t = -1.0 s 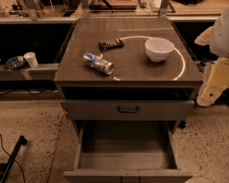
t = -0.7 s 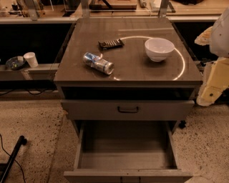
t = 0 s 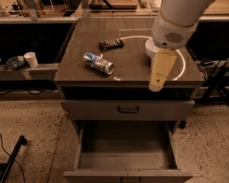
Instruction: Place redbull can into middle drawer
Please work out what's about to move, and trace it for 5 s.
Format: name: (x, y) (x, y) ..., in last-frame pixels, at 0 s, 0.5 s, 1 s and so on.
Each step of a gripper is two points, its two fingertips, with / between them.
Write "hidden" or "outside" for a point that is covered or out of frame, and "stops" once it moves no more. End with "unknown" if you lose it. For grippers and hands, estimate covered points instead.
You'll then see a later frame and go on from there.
blue and silver Red Bull can: (98, 63) (98, 63) (98, 63) (98, 63) (98, 63) (97, 64) (95, 65) (98, 70) (110, 81) (120, 101) (120, 116)
robot gripper with yellow fingers: (155, 89)/(157, 35) (119, 80)/(125, 33) (99, 77)/(110, 36) (87, 75)/(104, 42) (83, 75)/(107, 49) (86, 73)/(101, 54) (89, 70)/(96, 60) (93, 76)/(98, 65) (107, 89)/(109, 76) (118, 109)/(118, 96) (118, 124)/(119, 111)

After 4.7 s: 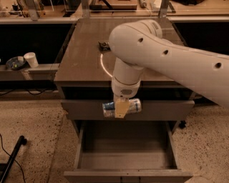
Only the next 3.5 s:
blue and silver Red Bull can: (122, 108) (120, 120) (119, 128) (118, 135) (119, 141) (119, 145) stops
robot gripper with yellow fingers: (120, 117)/(120, 103) (117, 128)/(118, 115) (116, 135)/(117, 123) (115, 142)/(117, 129) (116, 148)/(117, 134) (117, 152)/(117, 138) stops

